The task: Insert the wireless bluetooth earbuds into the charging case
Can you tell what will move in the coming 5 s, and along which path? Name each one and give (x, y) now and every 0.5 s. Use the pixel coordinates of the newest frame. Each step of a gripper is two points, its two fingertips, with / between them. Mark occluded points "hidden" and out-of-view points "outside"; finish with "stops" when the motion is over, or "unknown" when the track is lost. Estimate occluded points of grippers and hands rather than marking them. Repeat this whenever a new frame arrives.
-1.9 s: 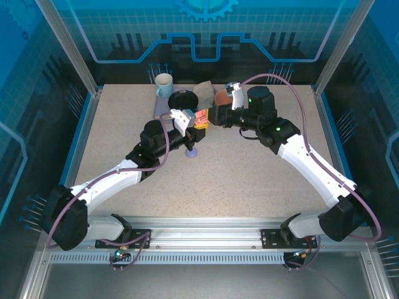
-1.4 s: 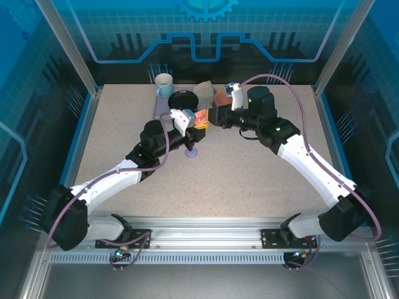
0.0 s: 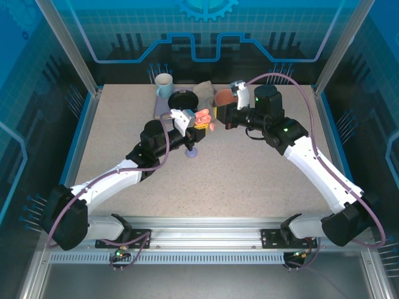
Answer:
pink charging case: (203, 118) (202, 118) (185, 112) (173, 109) (160, 105) (158, 106) (157, 106) (155, 106) stops
pink wireless earbud: (211, 126) (189, 193) (189, 193) hidden hidden hidden (188, 187) hidden hidden hidden hidden
robot's left gripper: (204, 121)/(207, 124) (204, 122)/(207, 126) (187, 115)/(191, 118) (166, 109)/(170, 111) (160, 107)/(165, 109) (159, 110)/(164, 112) (159, 110)/(164, 112) (157, 109)/(161, 111) stops
robot's right gripper: (215, 110)/(216, 110) (220, 121)/(225, 120) (203, 182)/(215, 180) (181, 197)/(194, 197) (177, 199)/(189, 200) (179, 187)/(192, 188) (183, 183)/(197, 180) (184, 186)/(196, 184) (185, 185)/(195, 185) stops

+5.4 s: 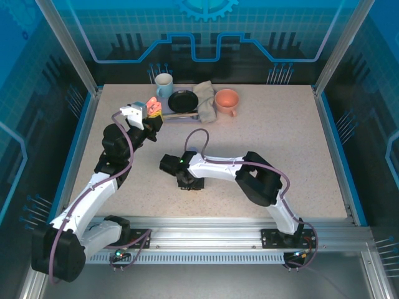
pink charging case: (153, 107) (158, 110) (173, 119) (190, 124) (198, 120) (199, 115) (199, 115) (199, 115) (199, 113) stops
robot's left gripper: (156, 110)/(160, 111) (159, 112)/(164, 113) (176, 123)/(179, 125) (196, 134)/(198, 137) (202, 123)/(204, 127) (204, 119)/(205, 123) (204, 119)/(205, 123) (204, 119)/(206, 123) (204, 118)/(205, 122) (203, 117)/(205, 120) (204, 115)/(206, 119)
robot's right gripper: (192, 185)/(197, 186) (216, 172)/(221, 173) (228, 129)/(234, 129) (213, 106)/(218, 104) (207, 104)/(212, 100) (205, 107)/(209, 103) (206, 107)/(210, 103) (206, 108)/(209, 105) (205, 109)/(209, 106) (204, 112)/(209, 108) (203, 115)/(212, 107)

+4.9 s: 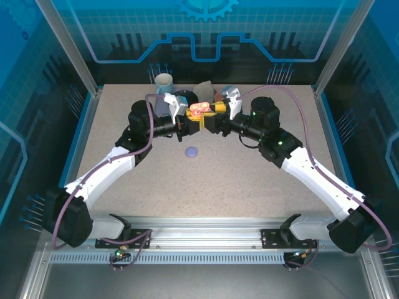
pink charging case: (200, 111) (200, 111) (200, 111) (201, 112) (202, 113) (201, 113) (203, 114) (205, 119) (207, 124) (223, 138) (229, 150)
pink wireless earbud: (204, 111) hidden (205, 111) (206, 112) (206, 113) (206, 113) (207, 115) (209, 119) hidden hidden hidden
robot's left gripper: (204, 115)/(206, 119) (204, 114)/(206, 118) (204, 114)/(206, 118) (205, 116)/(207, 120) (206, 117)/(208, 121) (206, 117)/(207, 121) (206, 118)/(208, 122) (208, 122)/(209, 126) (210, 126)/(212, 130) (226, 133)/(228, 134) (230, 158)/(233, 157)
robot's right gripper: (203, 115)/(211, 107) (203, 105)/(215, 97) (210, 98)/(220, 97) (223, 111)/(226, 111) (218, 109)/(221, 110) (210, 112)/(213, 112) (219, 95)/(222, 96) (200, 104)/(203, 104) (208, 118)/(211, 118) (247, 134)/(251, 135) (250, 140)/(255, 143)

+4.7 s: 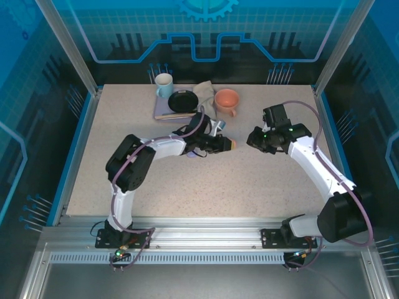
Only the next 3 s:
pink charging case: (231, 145) (228, 154) stops
robot's left gripper: (230, 149)/(233, 148) (227, 160)/(232, 158) (207, 158)/(226, 152) (157, 122)/(181, 126) (123, 156)/(145, 155) (132, 142)/(152, 143) (131, 140)/(151, 141)
robot's right gripper: (250, 142)/(254, 144) (250, 139)/(255, 142) (247, 134)/(266, 145) (267, 135)/(290, 142) (267, 150)/(290, 152) (260, 141)/(281, 139) (257, 140)/(278, 137)

